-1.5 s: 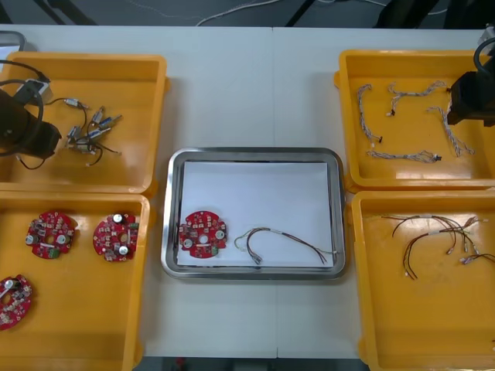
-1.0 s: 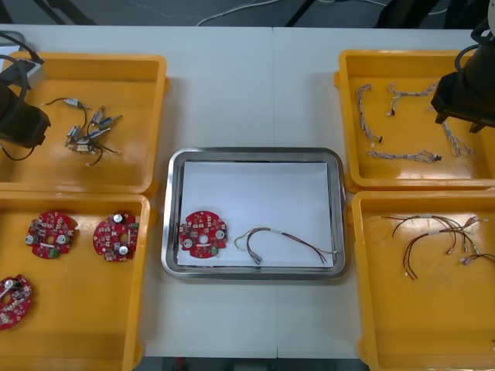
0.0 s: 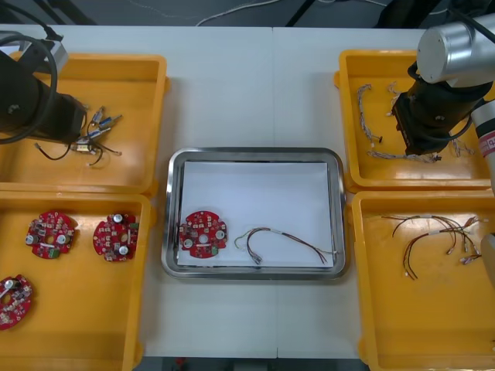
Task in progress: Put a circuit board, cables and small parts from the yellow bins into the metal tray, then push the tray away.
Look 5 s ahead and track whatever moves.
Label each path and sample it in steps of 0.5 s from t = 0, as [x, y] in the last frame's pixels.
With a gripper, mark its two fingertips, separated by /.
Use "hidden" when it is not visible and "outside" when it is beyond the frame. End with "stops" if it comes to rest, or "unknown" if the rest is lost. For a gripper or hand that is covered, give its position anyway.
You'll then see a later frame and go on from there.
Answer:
grey twisted cable: [405, 156] [405, 156] [405, 156] [405, 156] [403, 153] [409, 144] [422, 128] [425, 117] [417, 109] [400, 123] [366, 152]
small solenoid with black wire: [65, 140] hidden hidden [193, 185] hidden hidden hidden [197, 186] stops
robot's left gripper: [76, 134]/[68, 133] [127, 163]/[119, 164] [157, 195]/[150, 195] [186, 179]/[179, 179] [198, 185]/[192, 186] [199, 185]/[193, 186] [208, 185]/[187, 187] [206, 185]/[181, 187] [192, 161]/[164, 166] [144, 126]/[116, 127] [111, 114]/[82, 119]
robot's right gripper: [400, 132]/[408, 153] [393, 141]/[398, 162] [389, 137]/[392, 158] [389, 145]/[392, 165] [389, 155]/[389, 155] [394, 147]/[394, 148] [417, 134]/[417, 134] [420, 123]/[421, 123] [414, 116]/[415, 116] [405, 132]/[405, 131] [380, 156]/[381, 156]

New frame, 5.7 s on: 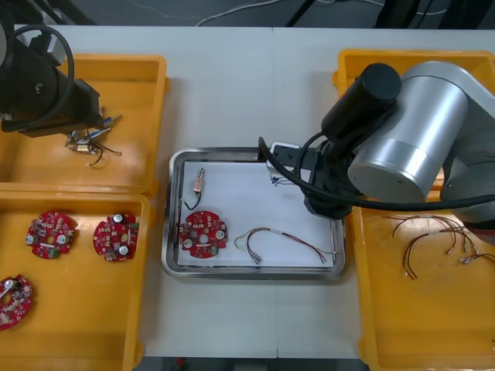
grey twisted cable: [306, 185] [284, 196] [275, 202] [272, 205] stops
robot's left gripper: [101, 125]/[72, 130] [98, 135]/[70, 140] [94, 128]/[67, 128] [86, 131]/[61, 135] [83, 117]/[59, 123] [80, 117]/[56, 118] [77, 125]/[53, 122] [74, 139]/[51, 137] [74, 142]/[52, 140] [83, 143]/[60, 140] [81, 157]/[63, 145]
robot's right gripper: [314, 190]/[314, 190] [288, 196]/[289, 196] [278, 210]/[279, 190] [288, 211]/[290, 187] [304, 194]/[314, 168] [320, 181]/[340, 161] [365, 163]/[391, 151] [425, 178]/[454, 174] [461, 198]/[493, 197] [461, 201]/[493, 202] [456, 207]/[487, 207]

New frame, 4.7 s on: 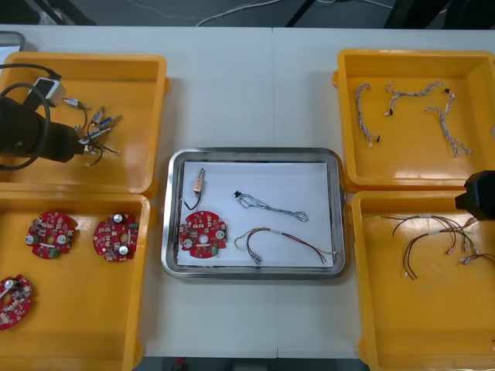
small solenoid with black wire: [84, 148] [84, 148] [84, 148] [84, 148] [88, 150] [88, 153] [91, 151] [94, 151] [96, 148] [92, 138] [73, 113]
small blue solenoid with black wire: [73, 134] [73, 134] [73, 134] [73, 134] [73, 134] [73, 134] [76, 131] [76, 131] [82, 132] [88, 130] [86, 121]
small blue solenoid with black wire: [85, 141] [85, 141] [85, 141] [85, 141] [85, 141] [85, 141] [87, 141] [88, 141] [93, 141] [98, 147] [100, 155]
small blue solenoid with black wire: [97, 117] [97, 117] [97, 117] [97, 117] [97, 117] [97, 117] [97, 117] [97, 117] [96, 120] [91, 128] [87, 136]
small blue solenoid with black wire: [97, 134] [97, 134] [97, 134] [97, 134] [97, 134] [97, 134] [97, 134] [98, 133] [102, 133] [106, 134] [107, 134]
robot's left gripper: [83, 149]/[61, 145] [79, 158]/[61, 147] [70, 160]/[52, 150] [77, 149]/[58, 139] [82, 160]/[65, 151] [85, 166]/[69, 157] [95, 163]/[79, 153] [94, 161]/[87, 157] [94, 158]/[91, 155] [94, 153]/[89, 150] [73, 127]/[68, 125]

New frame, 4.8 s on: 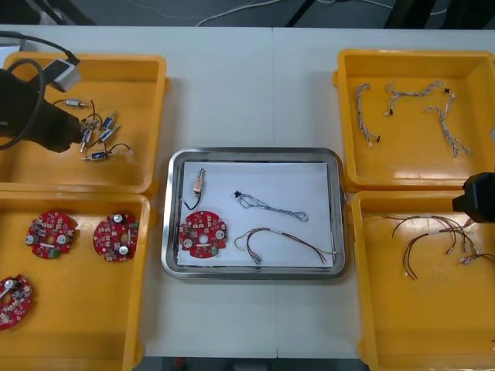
small solenoid with black wire: [84, 126] [58, 93] [55, 84] [66, 93] [81, 121] [84, 133] [73, 135] [67, 120] [98, 116] hidden hidden
small blue solenoid with black wire: [90, 126] [78, 112] [75, 99] [82, 102] [88, 118] [88, 120] [87, 121] [87, 121] hidden hidden hidden
robot's left gripper: [82, 139]/[77, 136] [57, 106]/[51, 104] [45, 96]/[39, 93] [63, 103]/[58, 100] [83, 136]/[78, 133] [84, 139]/[79, 137] [70, 145]/[65, 143] [63, 131]/[57, 128] [88, 125]/[81, 125] [139, 149]/[132, 151] [187, 173]/[180, 173]

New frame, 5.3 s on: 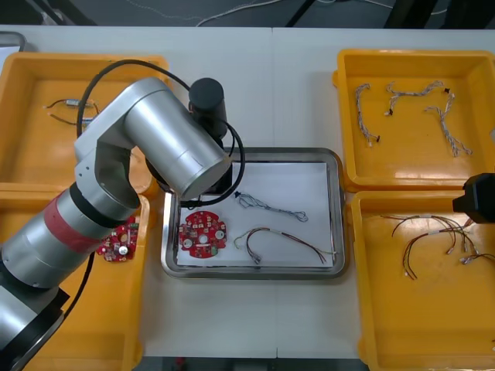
robot's left gripper: [206, 185]/[200, 184] [218, 193]/[212, 192] [226, 193]/[202, 191] [219, 186]/[193, 185] [174, 144]/[146, 147] [95, 151]/[66, 148] [65, 169]/[37, 169] [56, 180]/[28, 179] [41, 182]/[14, 183] stops
robot's right gripper: [456, 208]/[486, 209] [456, 208]/[486, 209] [456, 208]/[486, 209] [456, 208]/[486, 209] [448, 210]/[478, 208] [390, 225]/[415, 211] [349, 245]/[368, 224] [293, 247]/[303, 220] [270, 261]/[273, 233] [257, 281]/[258, 253] [255, 283]/[255, 256]

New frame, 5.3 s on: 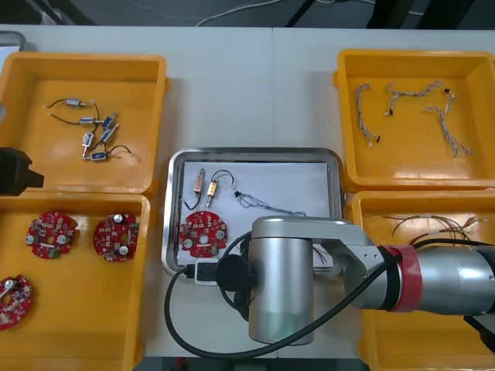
metal tray: [254, 213] [254, 204] [254, 179] [255, 155] [256, 132] [254, 115] [247, 97] [249, 78] stops
red circuit board: [203, 234] [203, 225] [206, 200] [209, 175] [209, 154] [207, 137] [199, 117] [203, 98] [205, 95] stops
multicoloured cable: [284, 243] [284, 234] [284, 209] [285, 183] [284, 160] [282, 141] hidden hidden [278, 100] stops
grey twisted cable: [271, 206] [271, 197] [272, 174] [273, 151] [271, 130] [267, 111] [259, 94] [262, 77] stops
small solenoid with black wire: [197, 186] [198, 178] [201, 155] [203, 132] [202, 114] [199, 99] [192, 82] [196, 62] [198, 59] stops
small solenoid with black wire: [214, 187] [214, 179] [217, 155] [220, 132] [219, 113] [215, 97] [207, 80] [211, 62] [214, 58] stops
robot's right gripper: [253, 281]/[253, 264] [254, 269]/[254, 261] [250, 247]/[250, 240] [256, 212]/[256, 206] [256, 189]/[256, 183] [255, 167]/[255, 161] [246, 145]/[246, 140] [247, 124]/[247, 119] [248, 131]/[248, 109] [256, 141]/[256, 117] [256, 162]/[262, 137]

